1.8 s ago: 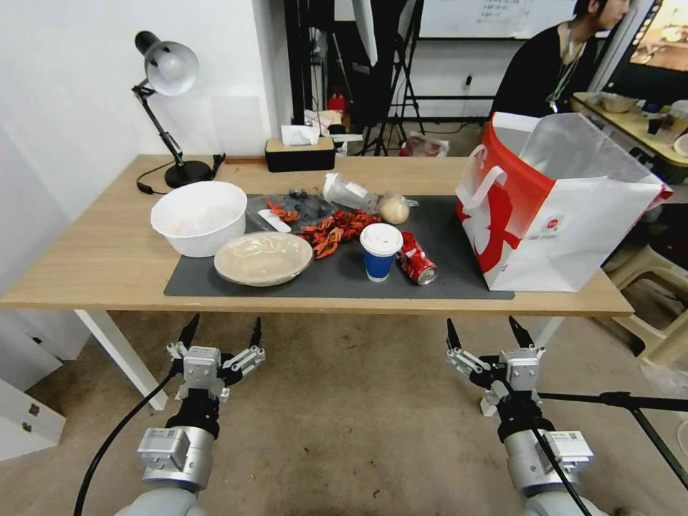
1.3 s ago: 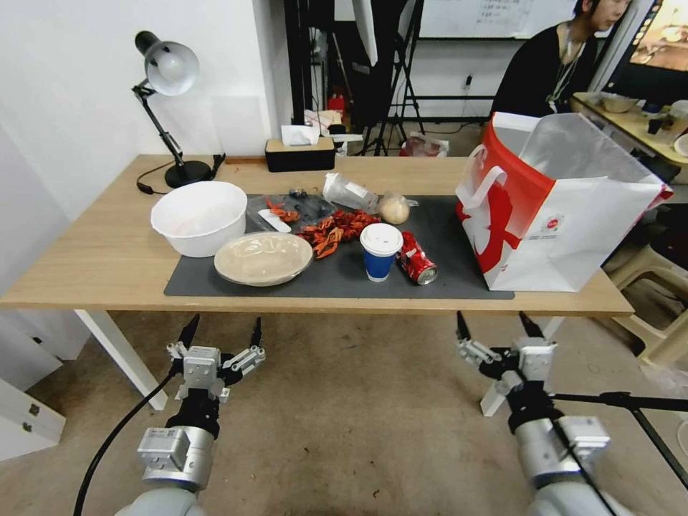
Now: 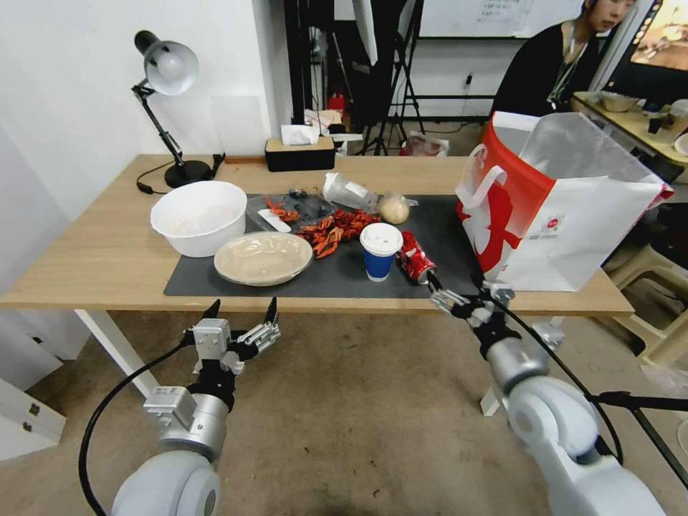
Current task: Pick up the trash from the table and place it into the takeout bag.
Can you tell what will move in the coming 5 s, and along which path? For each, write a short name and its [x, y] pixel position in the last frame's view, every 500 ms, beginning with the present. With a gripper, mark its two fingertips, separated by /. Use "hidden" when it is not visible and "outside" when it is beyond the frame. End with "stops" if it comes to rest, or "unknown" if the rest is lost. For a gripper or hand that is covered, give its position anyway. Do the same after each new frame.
crushed red soda can: [415, 258] [415, 258] [417, 252] [448, 194] [517, 99] [575, 123] hidden hidden hidden hidden hidden
robot's right gripper: [473, 275]/[431, 273] [447, 266]/[408, 264] [434, 271]/[412, 269] [453, 229]/[432, 227] [559, 110]/[533, 104] [604, 148]/[568, 137] [601, 118]/[554, 100] [523, 206]/[465, 215] [512, 314]/[459, 315] [504, 305]/[452, 305] [454, 265]/[410, 266]

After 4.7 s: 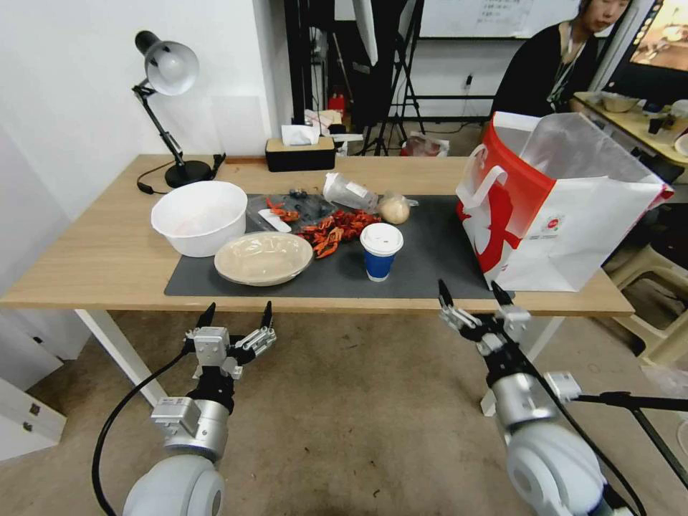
blue paper cup with white lid: [381, 252] [381, 252] [380, 252] [378, 252] [403, 211] [523, 125] [593, 112] [596, 139] hidden hidden hidden
robot's right gripper: [494, 285]/[443, 285] [431, 257]/[390, 261] [407, 256]/[368, 261] [384, 252]/[357, 255] [386, 239]/[362, 241] [510, 108]/[479, 104] [610, 133]/[573, 126] [604, 156]/[563, 148] [618, 152]/[561, 139] [595, 83]/[539, 71] [529, 169]/[465, 180]

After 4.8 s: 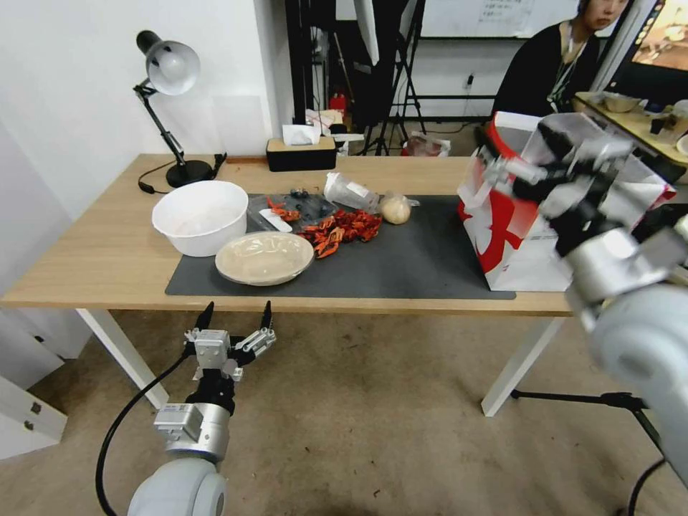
plastic-wrapped bun: [394, 209] [394, 209] [394, 209] [394, 209] [394, 209] [394, 209] [394, 209] [396, 196] [399, 166] [402, 135] hidden
robot's right gripper: [541, 126]/[479, 133] [520, 259]/[458, 266] [507, 316]/[452, 317] [502, 282]/[449, 280] [469, 226]/[424, 221] [435, 200]/[396, 193] [423, 197]/[386, 191] [413, 205]/[384, 201] [403, 209]/[393, 207] [397, 169]/[396, 168] [497, 79]/[495, 79]

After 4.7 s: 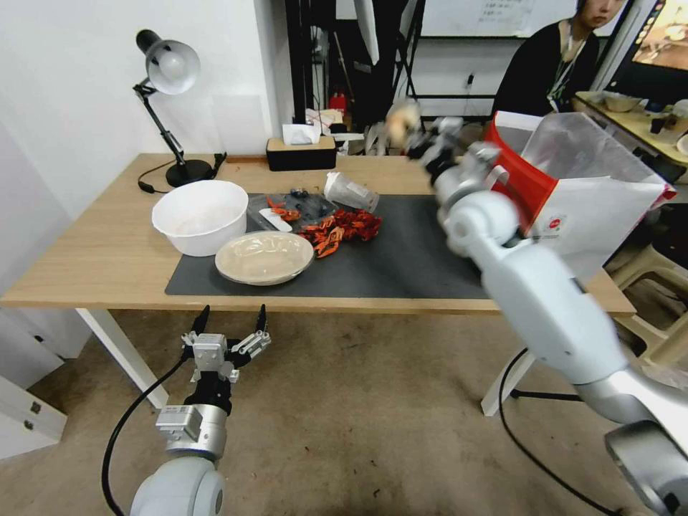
robot's right gripper: [403, 134]/[402, 134] [553, 92]/[551, 93] [567, 121]/[549, 122] [563, 78]/[514, 75] [517, 116]/[460, 126] [520, 215]/[457, 227] [498, 308]/[444, 314] [494, 309]/[441, 313] [492, 228]/[441, 232] [451, 167]/[406, 173] [400, 150]/[360, 157]

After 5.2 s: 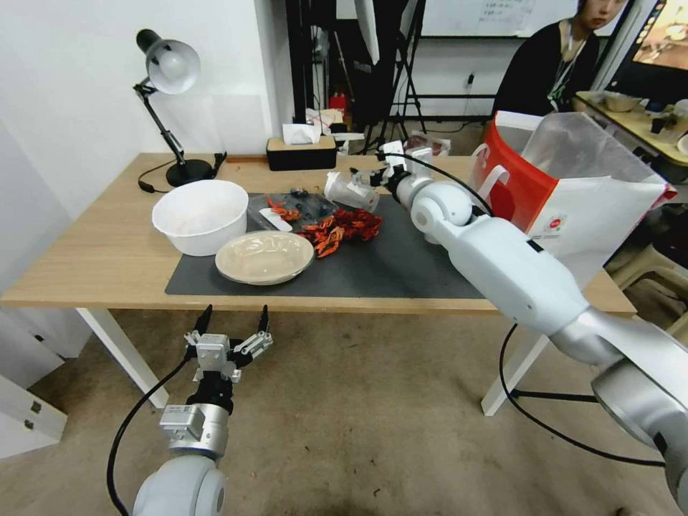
clear plastic cup: [349, 192] [349, 192] [349, 192] [349, 192] [352, 175] [362, 134] [422, 76] [516, 91] hidden hidden hidden
robot's left gripper: [213, 307]/[266, 307] [211, 306]/[264, 306] [212, 307]/[265, 307] [213, 307]/[265, 308] [213, 309]/[266, 309] [213, 307]/[265, 308] [219, 305]/[271, 306] [229, 303]/[280, 306] [235, 304]/[287, 308] stops
robot's right gripper: [388, 159]/[350, 168] [378, 171]/[345, 184] [374, 181]/[343, 194] [372, 189]/[345, 200] [370, 195]/[355, 201] [370, 138]/[353, 142] [453, 77]/[428, 83] [558, 122]/[527, 131] [600, 129]/[555, 139] [606, 101]/[538, 110] [523, 114]/[470, 123]

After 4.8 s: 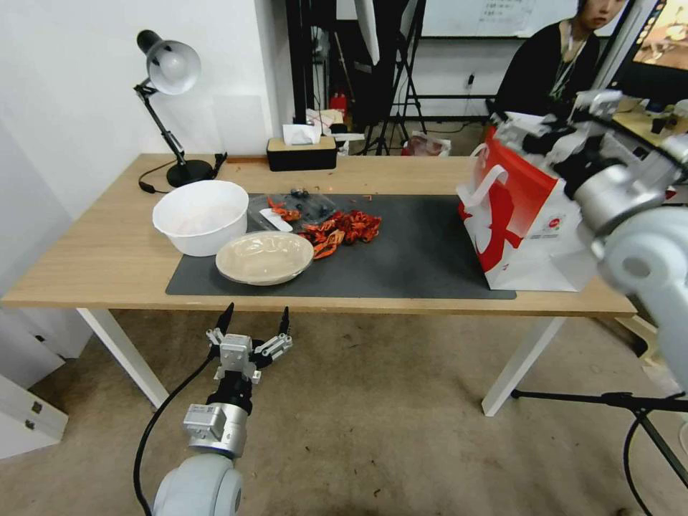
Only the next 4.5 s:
beige oval plate: [263, 258] [263, 258] [263, 258] [263, 258] [263, 258] [263, 258] [263, 258] [264, 259] [270, 263] [280, 250]
robot's left gripper: [235, 305]/[287, 309] [227, 308]/[280, 310] [228, 308]/[280, 311] [228, 309]/[280, 312] [228, 310]/[280, 313] [222, 293]/[271, 291] [228, 285]/[266, 271] [227, 283]/[258, 266] [237, 277]/[250, 270] [248, 257]/[249, 257]
robot's right gripper: [546, 92]/[491, 98] [504, 142]/[448, 158] [518, 220]/[458, 233] [512, 288]/[458, 292] [507, 306]/[455, 308] [505, 302]/[453, 305] stops

